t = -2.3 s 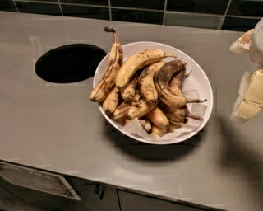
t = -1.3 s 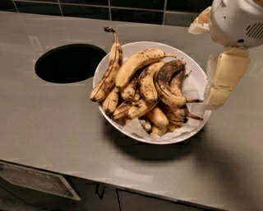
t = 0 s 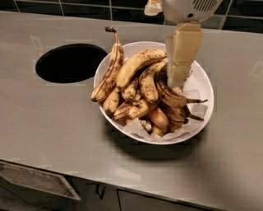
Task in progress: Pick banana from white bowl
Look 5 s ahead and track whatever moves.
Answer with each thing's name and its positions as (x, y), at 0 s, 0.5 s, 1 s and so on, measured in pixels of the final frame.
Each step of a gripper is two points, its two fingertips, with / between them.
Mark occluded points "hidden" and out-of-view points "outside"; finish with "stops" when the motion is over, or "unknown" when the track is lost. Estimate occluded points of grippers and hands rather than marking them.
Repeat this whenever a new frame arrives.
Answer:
robot gripper: (147, 12)/(174, 84) (131, 16)/(159, 81) (126, 14)/(152, 77) (127, 15)/(151, 76) (124, 21)/(148, 76) (121, 29)/(143, 76) (124, 38)/(139, 73) (125, 38)/(141, 73) (123, 39)/(138, 70) (122, 38)/(137, 68) (126, 33)/(144, 70)

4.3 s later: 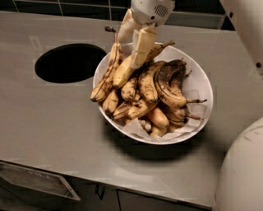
robot gripper: (121, 40)/(135, 67) (125, 35)/(141, 70) (129, 30)/(148, 72) (133, 28)/(154, 74) (133, 26)/(155, 72) (130, 20)/(153, 71) (122, 18)/(144, 67) (116, 19)/(135, 65) (115, 22)/(134, 69) (119, 27)/(138, 75) (122, 32)/(140, 79)

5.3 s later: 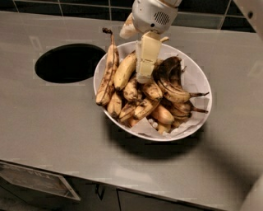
yellow speckled banana: (135, 61) (135, 62) (135, 63) (136, 63) (136, 63) (136, 63) (136, 63) (136, 64) (137, 64) (139, 62) (138, 52)
robot gripper: (122, 36)/(142, 81) (124, 43)/(138, 78) (125, 50)/(135, 76) (126, 55)/(133, 75) (125, 54)/(133, 77) (123, 51)/(134, 79) (124, 57)/(132, 77) (125, 58)/(132, 76) (126, 58)/(131, 75) (127, 55)/(132, 70) (129, 39)/(134, 55)

